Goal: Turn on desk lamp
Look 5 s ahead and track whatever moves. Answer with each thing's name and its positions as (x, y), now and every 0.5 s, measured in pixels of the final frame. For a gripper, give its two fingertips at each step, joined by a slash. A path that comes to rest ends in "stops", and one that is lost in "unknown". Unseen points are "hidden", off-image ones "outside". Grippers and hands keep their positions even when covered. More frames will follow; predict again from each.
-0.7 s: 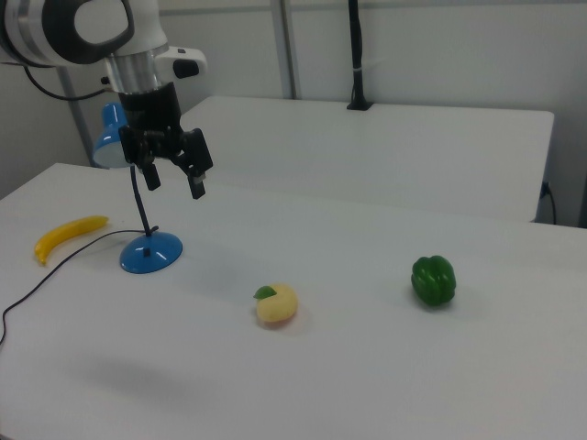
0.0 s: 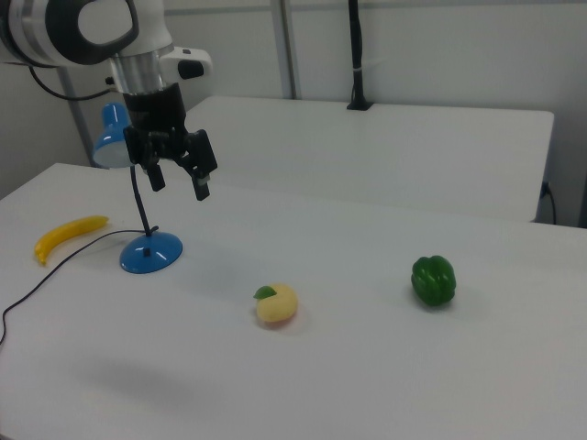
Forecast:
black two-finger gripper: (160, 189)/(202, 198) (168, 195)/(193, 200) (177, 201)/(185, 203) (171, 215)/(176, 216) (162, 230)/(166, 231) (156, 237)/(159, 238) (150, 244)/(153, 245) (146, 249)/(149, 250) stops

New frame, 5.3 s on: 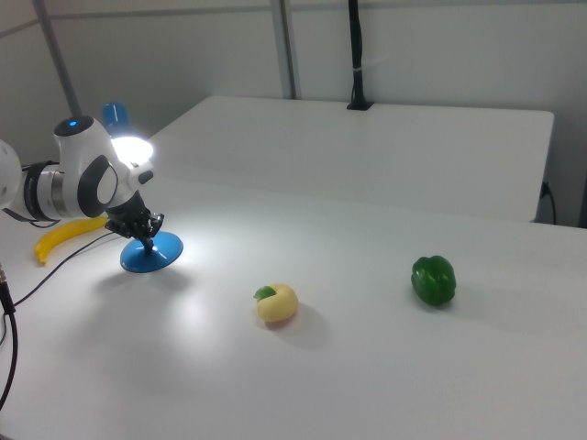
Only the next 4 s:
black two-finger gripper: (148, 250)/(150, 250) (149, 250)/(152, 250) (165, 252)/(168, 252) (177, 249)/(181, 250) (177, 231)/(182, 232) (178, 213)/(182, 214) (172, 207)/(177, 207) (164, 198)/(186, 203) (156, 190)/(196, 200)

